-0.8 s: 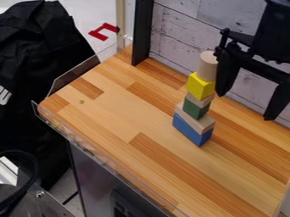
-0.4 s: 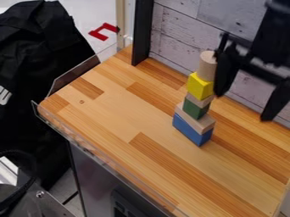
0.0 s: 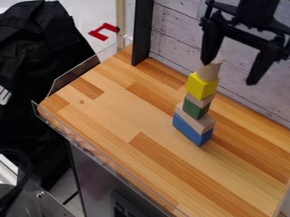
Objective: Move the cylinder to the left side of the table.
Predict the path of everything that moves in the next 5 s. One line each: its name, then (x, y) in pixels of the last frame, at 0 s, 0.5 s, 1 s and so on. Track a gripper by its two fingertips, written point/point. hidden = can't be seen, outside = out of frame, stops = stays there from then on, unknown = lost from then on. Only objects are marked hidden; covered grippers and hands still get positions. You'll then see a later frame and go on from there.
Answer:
wooden cylinder: (209, 66) (209, 66) (209, 66) (208, 66) (207, 66) (201, 58) (176, 18) (147, 46) (128, 70) (112, 81) (108, 85)
black robot gripper: (206, 63)/(251, 84) (191, 45)/(235, 61) (185, 49)/(227, 64) (186, 58)/(222, 71) (190, 64)/(219, 75) (186, 57)/(212, 65) (162, 17)/(188, 22) (133, 45)/(158, 51) (116, 73)/(140, 74) (101, 87)/(125, 84) (97, 90)/(120, 88)

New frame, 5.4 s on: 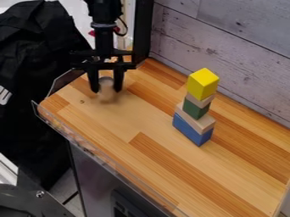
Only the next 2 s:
black robot gripper: (96, 92)/(118, 91) (97, 92)/(121, 92) (95, 84)/(126, 83) (115, 48)/(152, 51) (144, 24)/(183, 32)

